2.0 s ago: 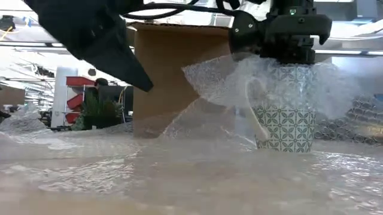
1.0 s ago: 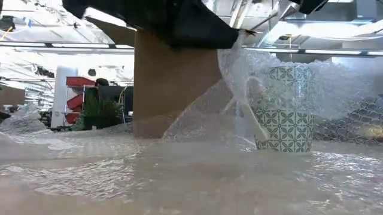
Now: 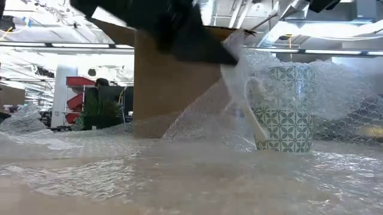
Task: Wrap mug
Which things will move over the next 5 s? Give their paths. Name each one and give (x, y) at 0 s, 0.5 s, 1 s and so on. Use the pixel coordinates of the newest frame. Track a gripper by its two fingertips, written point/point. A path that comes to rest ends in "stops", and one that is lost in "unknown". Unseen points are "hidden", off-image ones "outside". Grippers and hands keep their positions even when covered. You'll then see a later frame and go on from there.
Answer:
green patterned mug: (282, 108) (282, 108) (283, 108) (287, 108) (288, 108) (291, 109) (292, 109) (292, 108) (290, 108) (290, 108) (284, 107)
clear bubble wrap sheet: (241, 142) (240, 142) (241, 141) (248, 141) (249, 142) (251, 144) stops
left gripper: (236, 62)/(233, 61) (199, 55)/(197, 54) (215, 92)/(213, 91) (259, 51)/(257, 50) (262, 48)/(259, 47) (254, 31)/(252, 30) (242, 36)/(240, 35) (240, 38)/(238, 37) (241, 32)/(239, 32) (234, 44)/(232, 42) (235, 52)/(233, 51)
right gripper: (313, 10)/(317, 11) (304, 9)/(308, 10) (301, 6)/(306, 7) (291, 8)/(295, 9) (261, 41)/(264, 43) (294, 93)/(298, 93) (289, 75)/(292, 76) (296, 88)/(300, 88) (280, 70)/(284, 71) (368, 42)/(373, 43) (339, 48)/(344, 49)

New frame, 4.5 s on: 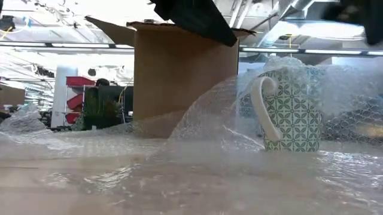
green patterned mug: (290, 108) (284, 107) (277, 107) (286, 107) (300, 108) (304, 109) (306, 106) (318, 102) (334, 104) (319, 109) (292, 111)
clear bubble wrap sheet: (253, 145) (253, 144) (253, 144) (255, 144) (256, 145) (263, 145) (279, 142) (294, 138) (306, 137) (303, 137) (288, 134)
left gripper: (234, 44)/(232, 42) (235, 52)/(233, 51) (236, 61)/(234, 60) (242, 62)/(240, 60) (245, 59)/(243, 58) (243, 60)/(241, 58) (243, 59)/(241, 58) (243, 59)/(241, 58) (235, 56)/(233, 54) (213, 57)/(211, 55) (200, 64)/(197, 63)
right gripper: (368, 42)/(373, 43) (339, 48)/(344, 49) (310, 54)/(315, 55) (286, 59)/(291, 60) (288, 84)/(292, 85) (291, 72)/(295, 72) (278, 68)/(283, 69) (282, 75)/(289, 76) (305, 82)/(312, 83) (305, 91)/(311, 92) (288, 90)/(293, 91)

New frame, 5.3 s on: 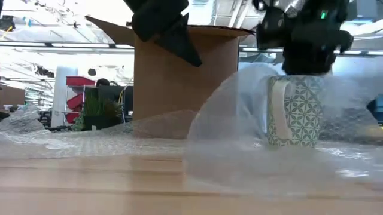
green patterned mug: (294, 111) (293, 113) (293, 113) (293, 113) (293, 113) (293, 113) (293, 113) (293, 113) (293, 108) (298, 120) (302, 123)
clear bubble wrap sheet: (287, 132) (281, 134) (281, 134) (281, 134) (281, 134) (281, 134) (281, 134) (281, 132) (286, 89) (298, 83) (296, 84)
left gripper: (200, 64)/(197, 63) (200, 64)/(197, 63) (200, 60)/(198, 59) (202, 44)/(199, 42) (161, 22)/(159, 21) (153, 22)/(151, 21) (152, 24)/(150, 24) (153, 24)/(150, 24) (155, 31)/(153, 30) (158, 20)/(156, 20) (193, 8)/(191, 7)
right gripper: (296, 105)/(301, 106) (291, 87)/(296, 88) (293, 39)/(297, 41) (320, 45)/(324, 47) (357, 18)/(362, 19) (357, 2)/(362, 2) outside (379, 182)/(382, 179) (308, 41)/(312, 42) (292, 43)/(297, 45) (297, 54)/(302, 55)

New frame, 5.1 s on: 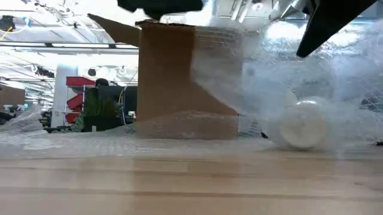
green patterned mug: (303, 122) (302, 123) (302, 123) (301, 124) (299, 116) (294, 87) (297, 100) (301, 111) (305, 112) (314, 112) (314, 114)
clear bubble wrap sheet: (294, 84) (287, 72) (291, 100) (291, 99) (289, 104) (282, 118) (291, 120) (294, 125) (278, 115) (293, 127) (292, 127)
left gripper: (202, 5)/(199, 5) outside outside outside outside (182, 30)/(180, 29) (236, 140)/(233, 139) (236, 149)/(233, 148) (227, 87)/(219, 91) (198, 106)/(196, 105) (200, 103)/(198, 102)
right gripper: (298, 55)/(303, 56) outside (306, 26)/(310, 27) (304, 93)/(323, 94) (296, 91)/(317, 92) (299, 62)/(302, 60) (297, 77)/(301, 75) (303, 92)/(306, 90) (316, 92)/(318, 90) (323, 93)/(324, 90) (317, 78)/(329, 74)

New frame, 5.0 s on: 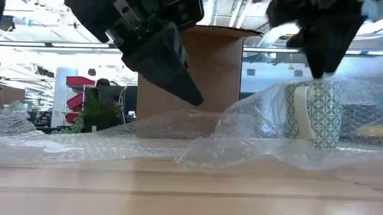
green patterned mug: (314, 114) (314, 114) (314, 114) (314, 114) (314, 114) (314, 114) (314, 114) (315, 114) (318, 113) (325, 113) (330, 113)
clear bubble wrap sheet: (292, 127) (292, 127) (292, 127) (292, 127) (292, 127) (292, 127) (291, 128) (294, 117) (296, 96) (297, 78) (300, 78)
left gripper: (200, 103)/(198, 102) (208, 94)/(206, 93) (209, 91)/(207, 90) (207, 91)/(205, 90) (207, 91)/(205, 90) (207, 91)/(205, 90) (207, 90)/(205, 89) (210, 85)/(207, 84) (233, 65)/(229, 64) (290, 47)/(284, 48) (330, 62)/(319, 64)
right gripper: (317, 78)/(329, 74) outside outside outside outside (378, 178)/(380, 172) (362, 168)/(366, 165) (371, 131)/(374, 128) (381, 104)/(382, 102) outside outside

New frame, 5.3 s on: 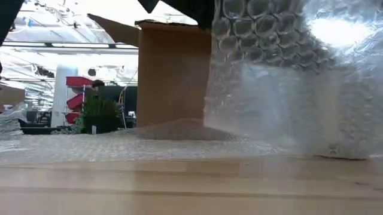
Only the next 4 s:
green patterned mug: (333, 113) (332, 111) (335, 110) (338, 111) (336, 111) (335, 110) (339, 111) (340, 112) (343, 112)
clear bubble wrap sheet: (301, 78) (298, 74) (298, 74) (302, 80) (309, 87) (316, 94) (307, 88) (307, 88) (306, 95)
left gripper: (330, 69)/(318, 72) (324, 83)/(308, 87) (327, 88)/(306, 93) (334, 84)/(310, 91) (328, 88)/(306, 96) (322, 93)/(303, 100) (318, 96)/(299, 104) (310, 91)/(292, 98) (305, 84)/(291, 90)

